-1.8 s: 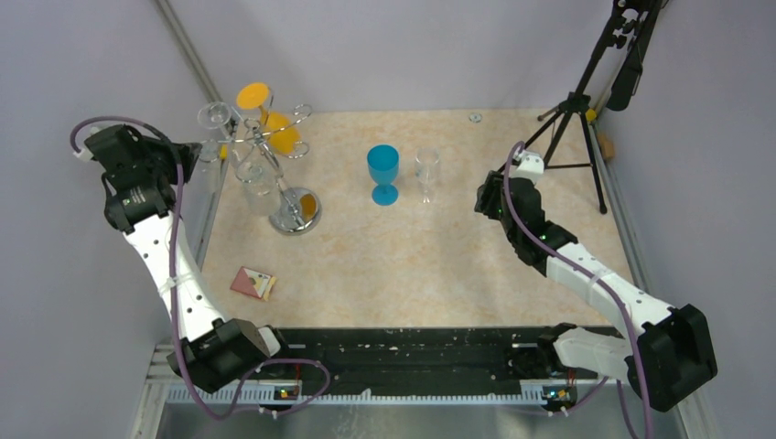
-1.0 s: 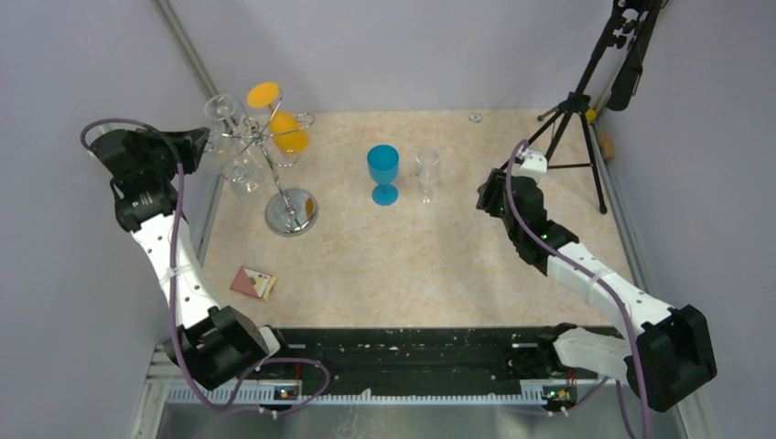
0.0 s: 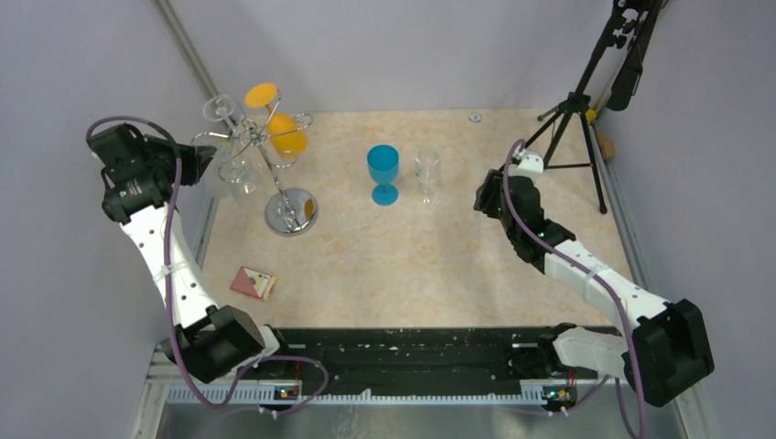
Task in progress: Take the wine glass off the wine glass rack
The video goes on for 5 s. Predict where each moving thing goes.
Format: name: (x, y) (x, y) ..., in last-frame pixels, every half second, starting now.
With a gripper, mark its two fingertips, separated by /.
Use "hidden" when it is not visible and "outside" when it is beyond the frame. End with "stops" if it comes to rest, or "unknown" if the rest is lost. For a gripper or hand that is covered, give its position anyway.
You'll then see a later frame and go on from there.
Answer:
clear wine glass: (216, 165) (204, 175) (262, 125) (321, 74) (375, 55) (381, 73) (380, 74) (380, 73) (380, 73) (386, 74) (423, 90)
robot's left gripper: (212, 149)/(212, 149) (191, 160)/(191, 160) (177, 101)/(177, 101) (298, 48)/(298, 48) (346, 41)/(346, 41) (352, 61)/(352, 61) (348, 63)/(348, 63) (346, 62)/(346, 62) (346, 62)/(346, 62) (353, 61)/(325, 42) (362, 89)/(341, 60)
robot's right gripper: (480, 190)/(500, 194) (480, 192)/(501, 196) (477, 189)/(505, 194) (456, 168)/(486, 171) (429, 127)/(451, 125) (420, 86)/(421, 86) (410, 85)/(403, 80) (410, 83)/(411, 84) (397, 84)/(393, 81) (397, 81)/(396, 80) (422, 90)/(422, 90)

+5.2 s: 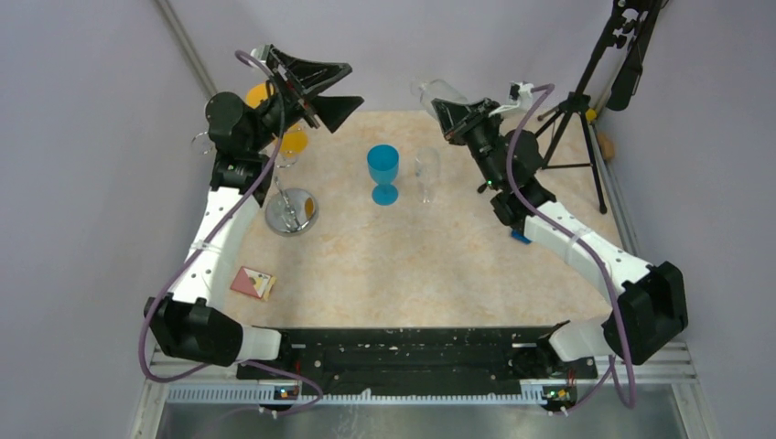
clear wine glass: (440, 98) (453, 142) (463, 180) (461, 190) (464, 186) (466, 182) stops
robot's left gripper: (360, 95)/(348, 65) (344, 96)/(344, 70) (339, 98)/(343, 75) (285, 107)/(299, 83) (219, 121)/(243, 94) (202, 142)/(227, 111) (197, 175)/(214, 150) (215, 176)/(225, 161) (223, 177)/(233, 161) (226, 178)/(232, 168) (229, 181)/(235, 174)
robot's right gripper: (436, 101)/(438, 101) (465, 157)/(467, 157) (454, 184)/(455, 184) (451, 193)/(453, 193) (455, 183)/(460, 182) (451, 171)/(466, 171) (451, 153)/(467, 155) (454, 159)/(461, 161) stops

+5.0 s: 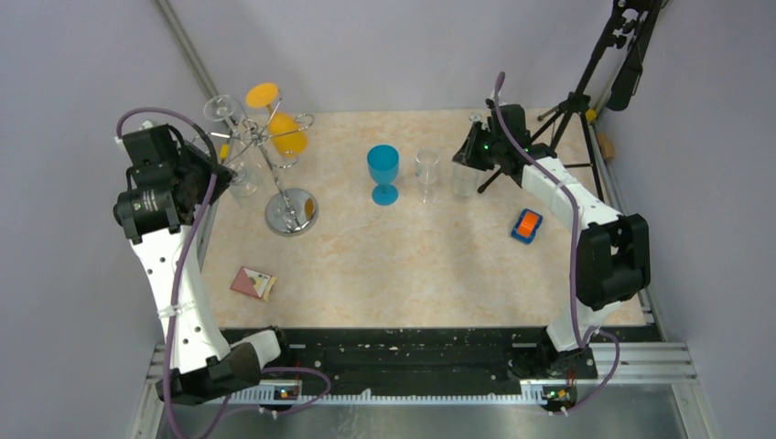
robot's left gripper: (229, 181)/(235, 173) (230, 182)/(233, 179) (230, 183)/(234, 179) (230, 195)/(244, 175) (229, 190)/(241, 172) (217, 176)/(225, 163) (218, 168)/(226, 158) (227, 171)/(234, 162) (235, 170)/(236, 166) (239, 166)/(239, 164) (233, 169)/(233, 168)

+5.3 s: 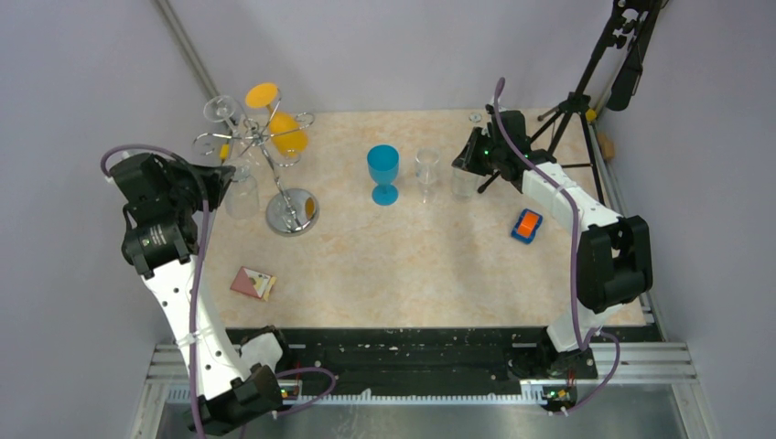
clear wine glass: (241, 190) (233, 192) (225, 188) (232, 177) (245, 171) (256, 175) (262, 190) (271, 199) (279, 169) (312, 147) (332, 133)
robot's left gripper: (232, 169)/(232, 168) (221, 170)/(221, 168) (214, 164)/(214, 163) (215, 157)/(215, 156) (234, 150)/(234, 148) (240, 155)/(240, 154) (243, 171)/(243, 170) (252, 183)/(251, 182) (260, 153)/(260, 152) (281, 119)/(281, 118) (308, 113)/(308, 112)
robot's right gripper: (454, 163)/(458, 164) (454, 163)/(458, 164) (455, 163)/(458, 164) (455, 163)/(458, 164) (455, 163)/(459, 164) (449, 166)/(457, 168) (440, 160)/(452, 163) (417, 157)/(428, 161) (375, 161)/(386, 161) (363, 152)/(359, 153) (364, 147)/(355, 147)

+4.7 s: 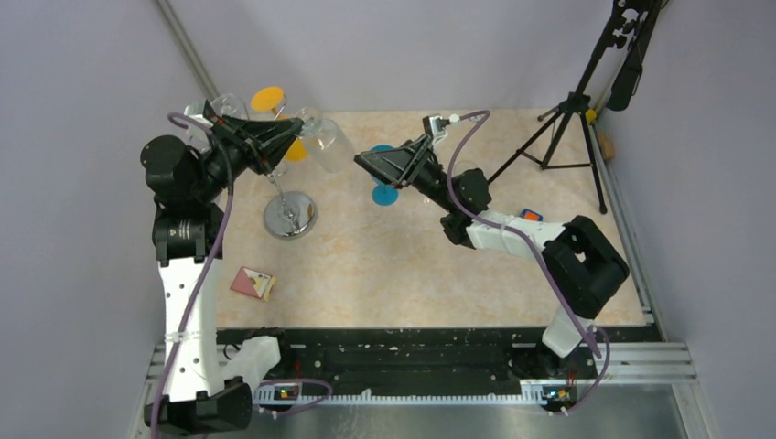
clear wine glass: (324, 139) (336, 130) (341, 126) (354, 108) (427, 148) (476, 172) (472, 192) (467, 210) stops
robot's left gripper: (299, 120)/(299, 119) (310, 112)/(309, 111) (308, 106)/(307, 104) (319, 121)/(308, 93) (295, 112)/(292, 87) (287, 114)/(293, 93) (284, 120)/(292, 99) (280, 126)/(290, 105) (279, 128)/(290, 106) (267, 101)/(276, 77) (229, 96)/(240, 76)
robot's right gripper: (361, 153)/(355, 155) (360, 143)/(352, 144) (357, 136)/(356, 136) (365, 115)/(365, 114) (415, 146)/(417, 146) (471, 166)/(473, 166) (457, 203)/(459, 203) (457, 214)/(458, 214) (452, 216)/(463, 213) (448, 184)/(460, 182) (452, 170)/(460, 170)

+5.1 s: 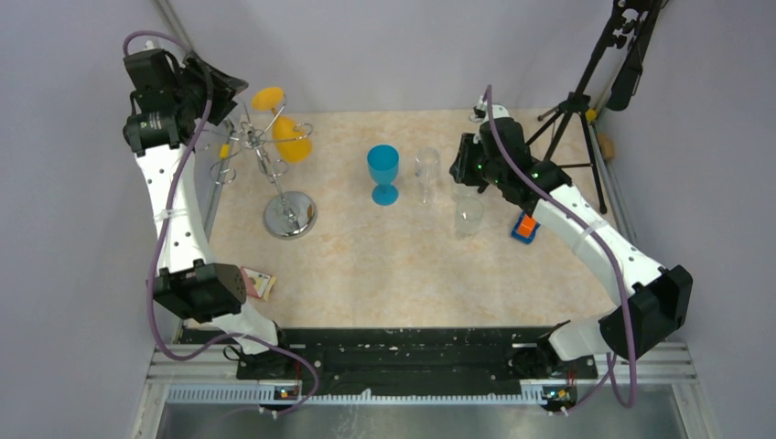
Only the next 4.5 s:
orange wine glass: (285, 126) (285, 126) (285, 126) (284, 125) (280, 122) (285, 113) (284, 115) (276, 117) (272, 120) (266, 119)
robot's left gripper: (236, 100)/(245, 84) (247, 108)/(254, 94) (253, 110)/(259, 96) (265, 104)/(266, 97) (265, 95)/(265, 95) (267, 87)/(267, 87) (268, 91)/(268, 91) (260, 91)/(260, 91) (250, 93)/(250, 93) (244, 93)/(244, 93)

